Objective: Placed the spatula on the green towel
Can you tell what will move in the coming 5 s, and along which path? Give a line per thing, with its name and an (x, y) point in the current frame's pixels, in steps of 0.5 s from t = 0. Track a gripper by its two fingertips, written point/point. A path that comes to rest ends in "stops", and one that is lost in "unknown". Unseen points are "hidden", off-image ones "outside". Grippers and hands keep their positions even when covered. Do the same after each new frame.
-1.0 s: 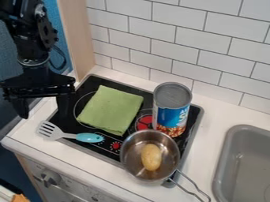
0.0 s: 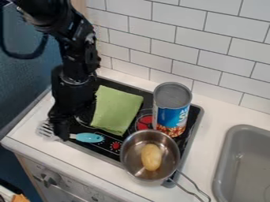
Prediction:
grey spatula with blue handle: (69, 134) (69, 134) (69, 134) (69, 134) (69, 137) (61, 127) (70, 95) (105, 84) (118, 88) (118, 94) (116, 96)
black robot gripper: (65, 140)/(86, 120) (70, 145)/(87, 127) (73, 150)/(88, 130) (79, 148)/(85, 135) (80, 146)/(84, 137) (73, 139)/(78, 129) (80, 110)/(91, 100) (100, 95)/(114, 94) (109, 99)/(122, 101) (107, 106)/(120, 109) (100, 106)/(117, 110)

